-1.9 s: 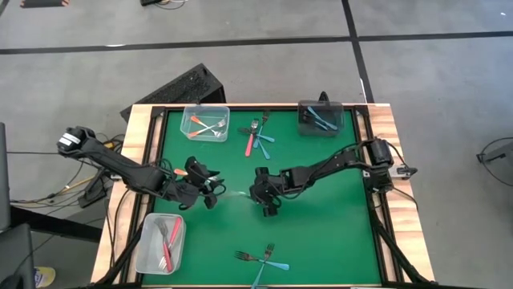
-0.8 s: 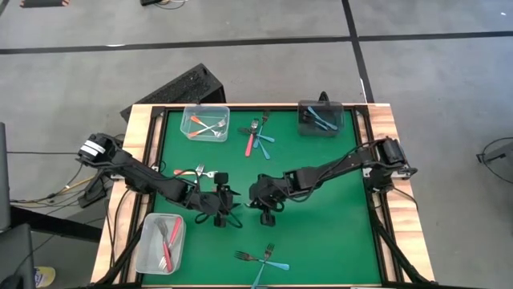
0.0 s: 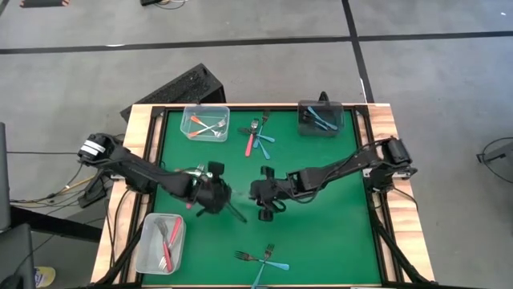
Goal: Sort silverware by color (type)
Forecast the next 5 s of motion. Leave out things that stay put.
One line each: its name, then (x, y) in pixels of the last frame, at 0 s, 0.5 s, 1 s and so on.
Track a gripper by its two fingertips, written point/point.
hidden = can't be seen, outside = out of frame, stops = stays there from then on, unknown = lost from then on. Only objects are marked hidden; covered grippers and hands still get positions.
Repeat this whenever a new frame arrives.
orange-handled fork: (232, 197) (216, 150) (204, 128) stops
robot's left gripper: (228, 183)/(228, 183) (207, 144)/(207, 144) (194, 123)/(194, 123) (199, 123)/(199, 123) (193, 109)/(195, 116) (215, 136)/(217, 142) (232, 186)/(232, 190) (237, 213)/(237, 221) stops
robot's right gripper: (250, 201)/(250, 195) (263, 193)/(264, 187) (258, 198)/(260, 192) (257, 196)/(259, 190) (257, 194)/(259, 188) (261, 202)/(263, 196) (266, 227)/(267, 221) (267, 249)/(269, 238) (274, 250)/(275, 245) (275, 233)/(275, 233) (285, 230)/(286, 224)

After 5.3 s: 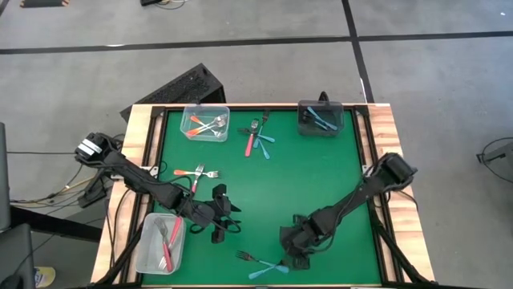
blue-handled fork: (260, 143) (260, 143) (260, 143) (260, 143) (260, 143) (259, 143) (267, 136) (292, 124) (314, 121) (319, 121) (319, 122)
robot's left gripper: (240, 212)/(240, 222) (242, 207)/(242, 217) (242, 201)/(243, 210) (241, 190)/(244, 199) (240, 187)/(243, 196) (238, 185)/(242, 194) (238, 181)/(242, 189) (236, 181)/(240, 189) (236, 178)/(240, 186) (236, 179)/(240, 186) (240, 187)/(243, 195)
robot's right gripper: (293, 256)/(294, 244) (291, 261)/(290, 249) (265, 211)/(267, 202) (263, 156)/(267, 151) (261, 151)/(264, 147) (263, 149)/(266, 146) (272, 142)/(272, 141) (297, 126)/(297, 126) (316, 116)/(316, 115) (319, 118)/(323, 112) (296, 140)/(300, 135)

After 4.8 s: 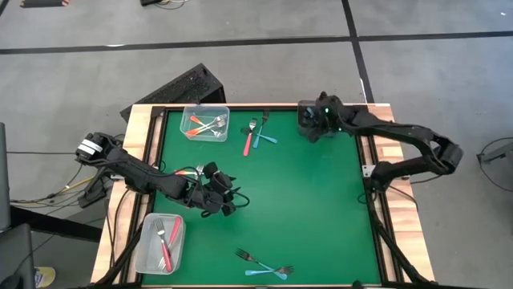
blue-handled fork: (269, 271) (269, 271) (269, 271) (269, 271) (269, 273) (269, 273) (269, 273) (272, 260) (275, 247) (272, 254) (272, 254)
blue-handled fork: (262, 265) (262, 265) (262, 265) (262, 265) (261, 267) (261, 267) (261, 267) (260, 246) (259, 225) (261, 216) (262, 209)
robot's left gripper: (236, 179)/(240, 187) (249, 216)/(248, 225) (256, 254)/(252, 263) (256, 255)/(254, 260) (259, 262)/(257, 266) (258, 261)/(253, 270) (256, 257)/(253, 263) (257, 259)/(256, 262) (252, 230)/(252, 231) (253, 211)/(253, 211) (254, 203)/(254, 203)
robot's right gripper: (308, 124)/(313, 119) (289, 169)/(291, 163) (290, 188)/(292, 181) (291, 191)/(293, 185) (292, 192)/(293, 186) (291, 193)/(293, 186) (291, 192)/(293, 185) (292, 192)/(294, 185) (288, 195)/(290, 188) (268, 205)/(268, 197) (258, 208)/(259, 199)

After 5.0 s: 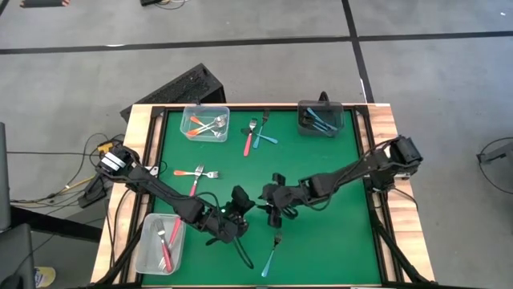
blue-handled fork: (262, 209) (269, 193) (283, 161) (300, 133) (318, 123) stops
robot's left gripper: (254, 203)/(254, 203) (257, 200)/(257, 202) (251, 200)/(251, 203) (234, 193)/(235, 197) (229, 191)/(230, 195) (229, 191)/(230, 195) (224, 190)/(225, 193) (223, 181)/(225, 184) (212, 173)/(216, 177) (202, 185)/(207, 189) (194, 181)/(198, 185)
robot's right gripper: (258, 208)/(259, 199) (265, 195)/(265, 195) (289, 152)/(289, 152) (301, 137)/(301, 136) (315, 116)/(315, 115) (317, 113)/(320, 108) (290, 140)/(292, 136) (272, 175)/(274, 171) (271, 193)/(273, 189) stops

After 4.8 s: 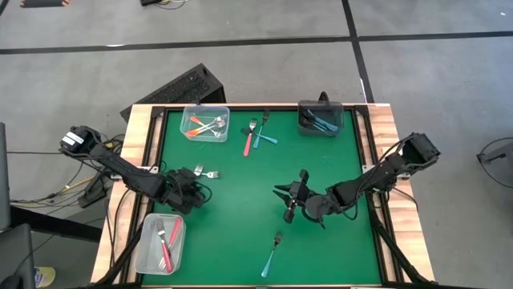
pink-handled fork: (192, 185) (187, 183) (186, 182) (186, 182) (198, 189) (218, 201) (192, 234) (171, 245) (165, 240) (163, 235) (162, 233)
robot's left gripper: (198, 183)/(202, 187) (199, 185)/(204, 189) (188, 175)/(193, 178) (184, 178)/(189, 182) (207, 190)/(208, 192) (222, 202)/(222, 204) (200, 231)/(198, 233) (162, 242)/(160, 244) (161, 223)/(158, 225) (157, 232)/(154, 234) (162, 238)/(160, 239)
robot's right gripper: (273, 192)/(275, 187) (273, 191)/(275, 187) (272, 201)/(273, 196) (271, 197)/(273, 193) (269, 199)/(270, 194) (255, 206)/(256, 202) stops

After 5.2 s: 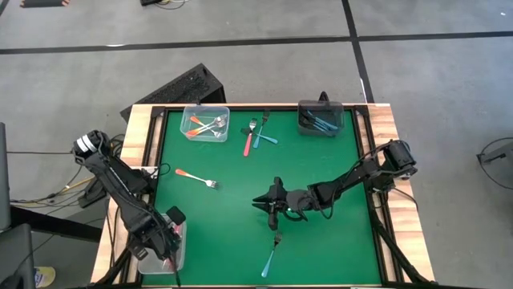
blue-handled fork: (259, 136) (259, 136) (259, 136) (259, 136) (259, 136) (259, 136) (259, 136) (282, 131) (301, 126) (315, 123) hidden
robot's left gripper: (165, 237)/(162, 240) (163, 227)/(156, 235) (198, 209)/(194, 217) (208, 174)/(210, 183) (222, 143)/(225, 150) (213, 124)/(217, 131) (220, 135)/(224, 140) (224, 149)/(229, 153) (233, 143)/(237, 148) (232, 150)/(236, 155) (227, 149)/(232, 154)
robot's right gripper: (252, 205)/(253, 200) (252, 205)/(253, 200) (252, 189)/(253, 185) (263, 154)/(266, 151) (269, 137)/(272, 133) (268, 142)/(270, 138) (271, 146)/(271, 144) (282, 138)/(282, 137) (319, 120)/(320, 118) (326, 118)/(329, 113) (301, 119)/(308, 113)

